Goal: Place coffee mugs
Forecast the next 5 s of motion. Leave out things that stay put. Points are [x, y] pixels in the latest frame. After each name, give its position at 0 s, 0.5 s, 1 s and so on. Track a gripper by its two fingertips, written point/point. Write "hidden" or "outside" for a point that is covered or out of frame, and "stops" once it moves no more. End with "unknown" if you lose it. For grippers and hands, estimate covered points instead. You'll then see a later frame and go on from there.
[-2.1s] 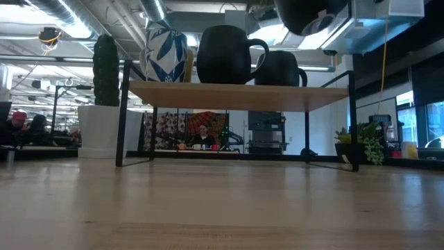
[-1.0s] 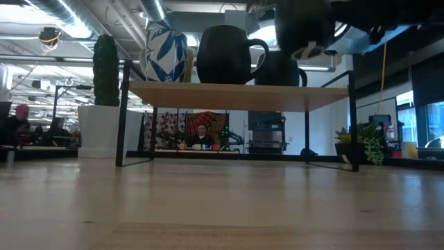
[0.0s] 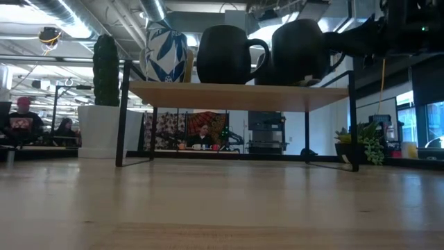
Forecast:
right gripper: [323, 37]/[325, 42] [319, 43]/[321, 47] [321, 54]/[320, 47] [321, 60]/[319, 52] [321, 56]/[320, 53] [323, 56]/[321, 53] [322, 53]/[321, 53] [325, 58]/[321, 55] [322, 57]/[324, 55] [323, 53]/[324, 60] [328, 46]/[324, 60]

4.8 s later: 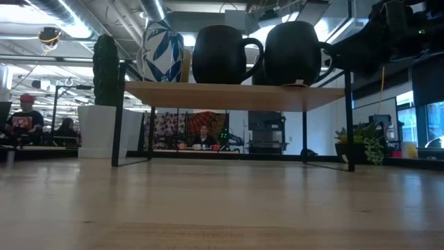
right gripper: [324, 51]/[325, 62] [333, 38]/[324, 56] [335, 24]/[349, 50] [341, 22]/[359, 28] [330, 24]/[337, 18] [306, 27]/[311, 29] [294, 40]/[299, 42] [292, 42]/[297, 45] [291, 32]/[296, 34] [291, 17]/[296, 19] outside

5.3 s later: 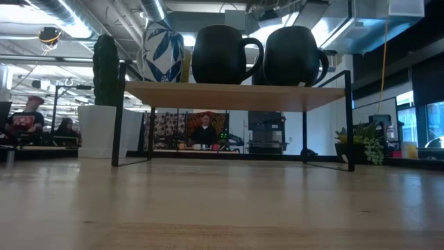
right gripper: outside outside [377, 1]/[382, 1] [363, 7]/[367, 9] [356, 24]/[360, 26] [354, 32]/[357, 35] [353, 39]/[356, 42] stops
left gripper: outside outside outside [83, 0]/[96, 3] [81, 5]/[95, 20] [84, 26]/[95, 43] [90, 36]/[98, 52] stops

